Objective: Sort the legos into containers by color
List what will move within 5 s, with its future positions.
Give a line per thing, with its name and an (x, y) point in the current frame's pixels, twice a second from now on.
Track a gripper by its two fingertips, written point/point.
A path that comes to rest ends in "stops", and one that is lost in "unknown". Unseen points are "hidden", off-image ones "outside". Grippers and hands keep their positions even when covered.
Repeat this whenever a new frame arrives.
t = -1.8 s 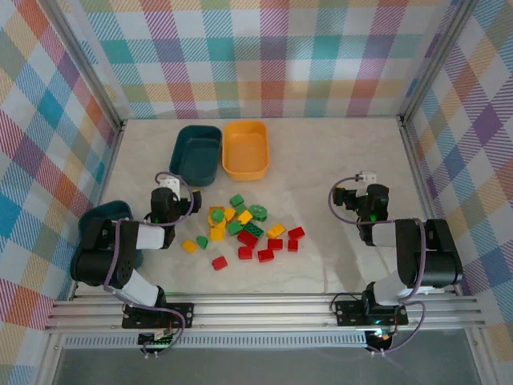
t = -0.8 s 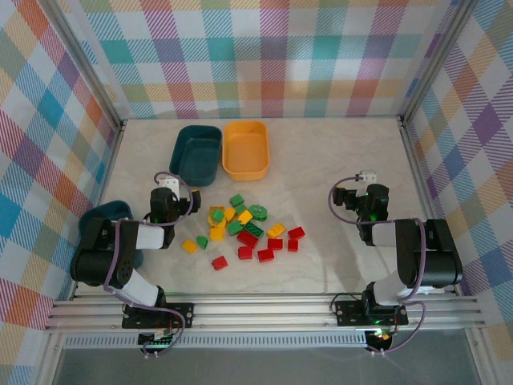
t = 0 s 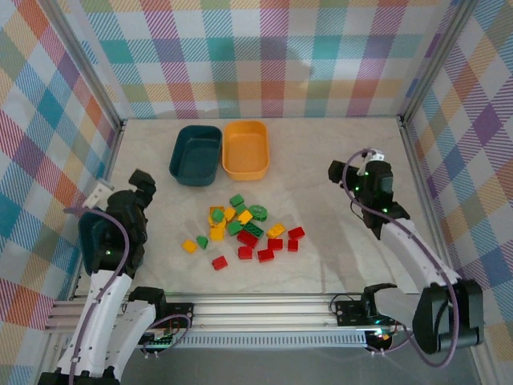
dark teal bin: (111, 238) (111, 238) (111, 238) (124, 227) (160, 203) (268, 148) (298, 168) (305, 175) (306, 178) stops
robot's left gripper: (119, 199)/(137, 174) (117, 224)/(135, 204) (129, 229)/(142, 216) (141, 224)/(143, 222) (165, 181)/(166, 180) (307, 144)/(309, 144) (322, 167)/(324, 167) (320, 172)/(333, 174) (280, 148)/(302, 147) (212, 145)/(234, 142) (216, 164)/(234, 162)
robot's right gripper: (335, 163)/(356, 169) (317, 186)/(335, 194) (316, 186)/(334, 193) (317, 187)/(335, 195) (321, 187)/(338, 195) (349, 192)/(365, 205) (354, 192)/(370, 207) (353, 193)/(369, 208) (342, 198)/(359, 213) (332, 197)/(349, 211) (328, 196)/(346, 209)

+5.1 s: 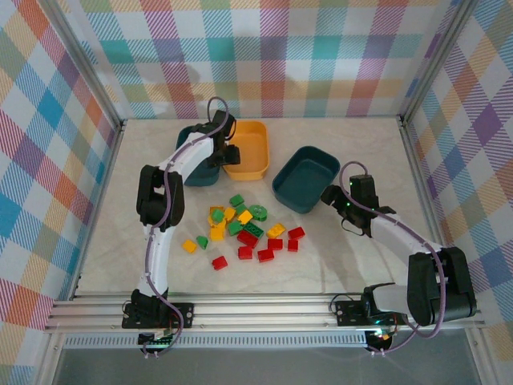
dark teal bin: (306, 179) (302, 175) (299, 171) (295, 168) stops
orange bin: (245, 150) (246, 153) (246, 157) stops
robot's left gripper: (219, 163)/(233, 162) (222, 167)/(227, 167) (218, 173)/(223, 173) (221, 176)/(225, 175) (218, 176)/(229, 175) (207, 165)/(230, 160) (173, 232)/(198, 217) (172, 236)/(187, 214) (176, 236)/(190, 214) stops
robot's right gripper: (326, 195)/(344, 207) (316, 195)/(334, 206) (316, 194)/(320, 195) (319, 175)/(320, 175) (313, 173)/(319, 174) (312, 159)/(329, 162) (256, 205)/(273, 197) (211, 224)/(224, 209) (212, 219)/(219, 211) (213, 217)/(218, 211) (221, 206)/(226, 201)

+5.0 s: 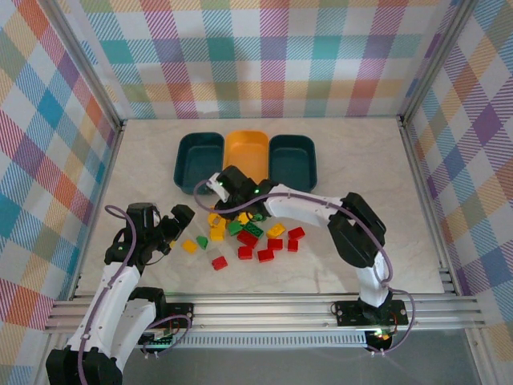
robot's left gripper: (176, 235)/(191, 214) (194, 227)/(208, 207) (219, 216)/(237, 201) (214, 220)/(234, 206) (211, 219)/(231, 205) (218, 223)/(239, 211) (212, 226)/(234, 215) (211, 227)/(234, 216) (207, 224)/(229, 214) (186, 235)/(203, 215) (175, 245)/(191, 221)
robot's right gripper: (221, 207)/(226, 202) (275, 159)/(281, 157) (289, 156)/(295, 156) (284, 162)/(299, 160) (293, 186)/(311, 187) (293, 232)/(311, 239) (277, 218)/(293, 225) (283, 222)/(295, 225) (289, 218)/(296, 219) (243, 164)/(251, 163) (235, 164)/(246, 161)

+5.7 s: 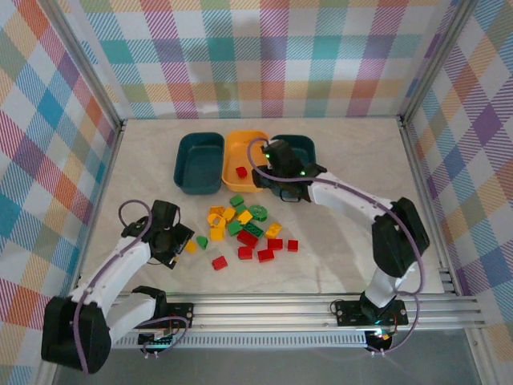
yellow square lego: (189, 246) (189, 248) (187, 252) (184, 236) (192, 195) (200, 175) (203, 176) stops
robot's left gripper: (177, 257)/(189, 238) (181, 259)/(193, 242) (182, 258)/(190, 249) (181, 243)/(187, 234) (186, 187)/(194, 180) (197, 174)/(209, 167) (187, 168)/(208, 154) (183, 220)/(203, 204) (183, 214)/(204, 197) (183, 214)/(204, 197) (182, 218)/(203, 202)
robot's right gripper: (257, 174)/(272, 172) (276, 194)/(291, 192) (282, 201)/(297, 199) (286, 203)/(301, 200) (307, 195)/(323, 196) (312, 194)/(330, 195) (285, 205)/(300, 203) (256, 221)/(271, 209) (261, 215)/(272, 203) (257, 214)/(264, 206) (260, 213)/(268, 206)

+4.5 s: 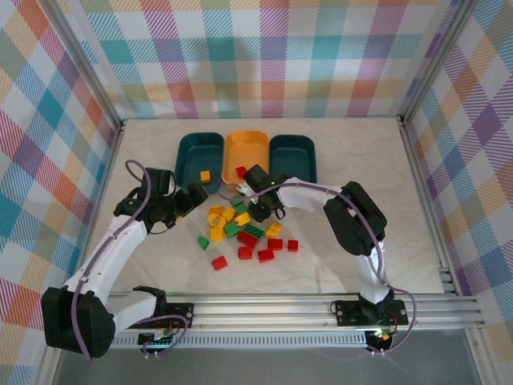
green round lego: (256, 209) (257, 203) hidden hidden (294, 167) (294, 167) (294, 167) (294, 167) hidden hidden hidden
robot's left gripper: (183, 214)/(204, 197) (182, 218)/(203, 202) (203, 230)/(223, 216) (208, 232)/(229, 218) (204, 225)/(226, 212) (203, 228)/(225, 214) (202, 227)/(224, 214) (197, 231)/(221, 218) (189, 223)/(212, 208) (189, 240)/(211, 226) (191, 236)/(213, 225)
robot's right gripper: (257, 214)/(264, 206) (260, 214)/(268, 207) (286, 163)/(296, 160) (288, 165)/(303, 162) (285, 203)/(303, 202) (285, 242)/(300, 242) (291, 244)/(300, 244) (289, 242)/(298, 242) (267, 191)/(275, 190) (251, 162)/(259, 160) (251, 167)/(264, 163)

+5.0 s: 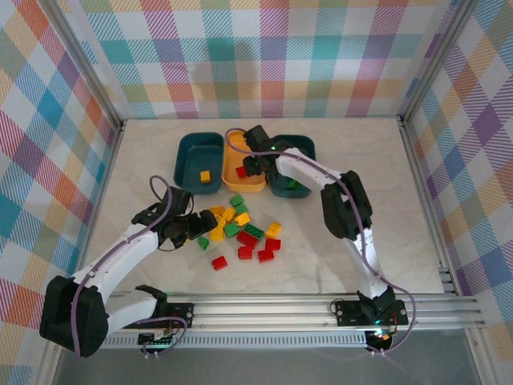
small green lego: (204, 242) (204, 242) (204, 242) (204, 242) (202, 243) (197, 246) (192, 248) stops
robot's left gripper: (191, 237)/(213, 225) (201, 230)/(224, 226) (209, 224)/(228, 220) (208, 229)/(224, 227) (208, 232)/(224, 231) (209, 235)/(223, 234) (210, 234)/(226, 233) (212, 236)/(226, 236) (211, 231)/(223, 231) (194, 172)/(204, 168) (193, 163)/(202, 159)
robot's right gripper: (251, 167)/(263, 163) (288, 189)/(303, 186) (294, 197)/(308, 195) (293, 197)/(307, 195) (293, 198)/(307, 196) (293, 198)/(307, 196) (293, 198)/(308, 196) (293, 199)/(308, 197) (293, 199)/(308, 198) (294, 198)/(308, 196) (313, 187)/(338, 192)

